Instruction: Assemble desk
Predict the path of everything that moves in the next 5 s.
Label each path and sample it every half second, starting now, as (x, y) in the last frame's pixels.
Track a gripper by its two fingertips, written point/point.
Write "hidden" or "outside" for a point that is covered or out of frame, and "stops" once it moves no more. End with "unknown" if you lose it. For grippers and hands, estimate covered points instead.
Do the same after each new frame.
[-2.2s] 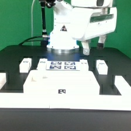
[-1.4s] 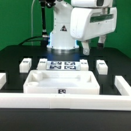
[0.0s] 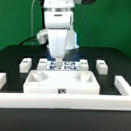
white square tabletop: (62, 83) (62, 83) (62, 83) (62, 84) (66, 85) (82, 86) (86, 87) stops
gripper: (59, 66)/(60, 59) (60, 78)/(59, 70) (60, 80)/(59, 73) (59, 77)/(59, 76) (59, 77)/(59, 76) (78, 79)/(78, 78) (82, 80)/(82, 79) (82, 84)/(81, 75) (82, 85)/(81, 75) (84, 82)/(82, 73) (87, 71)/(89, 63)

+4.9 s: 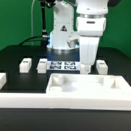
gripper: (88, 71)/(88, 63) (89, 65)/(99, 59) (94, 65)/(112, 63) (99, 62)/(119, 62) (101, 63)/(120, 62) (99, 64)/(118, 64) (97, 66)/(115, 66) (96, 70)/(113, 70) (96, 70)/(112, 70) (100, 70)/(108, 70) (100, 70)/(108, 70)

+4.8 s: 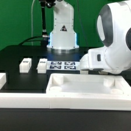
white table leg: (102, 67) (103, 62) (101, 48) (103, 38) (106, 34) (113, 31) (118, 39) (122, 51) (122, 57) (121, 61) (119, 65)
gripper: (100, 70)/(108, 70) (101, 66)/(109, 66) (100, 50)/(108, 49) (102, 46)/(110, 45) (102, 25)/(112, 24) (109, 14)/(119, 14) (112, 12)/(123, 11) (118, 29)/(129, 29) (115, 34)/(126, 34) (117, 40)/(128, 40) (114, 43)/(125, 43)

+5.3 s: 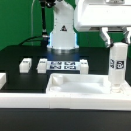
white table leg: (118, 67) (120, 70) (120, 72) (119, 71) (119, 71) (119, 71) (119, 71) (119, 71) (118, 71) (118, 72) (119, 72)
gripper: (113, 45)/(124, 45) (114, 51)/(125, 50) (118, 52)/(129, 52) (112, 52)/outside (111, 52)/outside (111, 50)/outside (116, 53)/outside (104, 56)/(129, 54) (110, 56)/(126, 55) (114, 56)/(126, 56) (114, 56)/(122, 57)

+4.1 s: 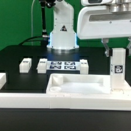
white table leg: (118, 71) (118, 72) (119, 72) (120, 72) (120, 72) (120, 72) (121, 73) (120, 73) (119, 73) (119, 73) (120, 73)
gripper: (112, 56)/(124, 55) (115, 55)/(127, 56) (114, 56)/(121, 57) (116, 55)/(123, 57) (109, 56)/outside (112, 60)/outside (118, 60)/outside (116, 60)/(128, 60) (118, 60)/(124, 62) (109, 60)/outside (108, 61)/outside

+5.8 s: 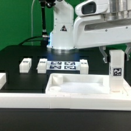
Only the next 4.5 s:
white table leg: (117, 73) (119, 73) (119, 74) (119, 74) (119, 74) stops
gripper: (110, 61)/(123, 60) (115, 60)/(126, 61) (119, 60)/(124, 63) (113, 60)/(130, 63) (110, 61)/outside (108, 65)/outside (114, 64)/(126, 63) (116, 63)/(127, 65) (118, 62)/(123, 65) (113, 62)/(129, 66)

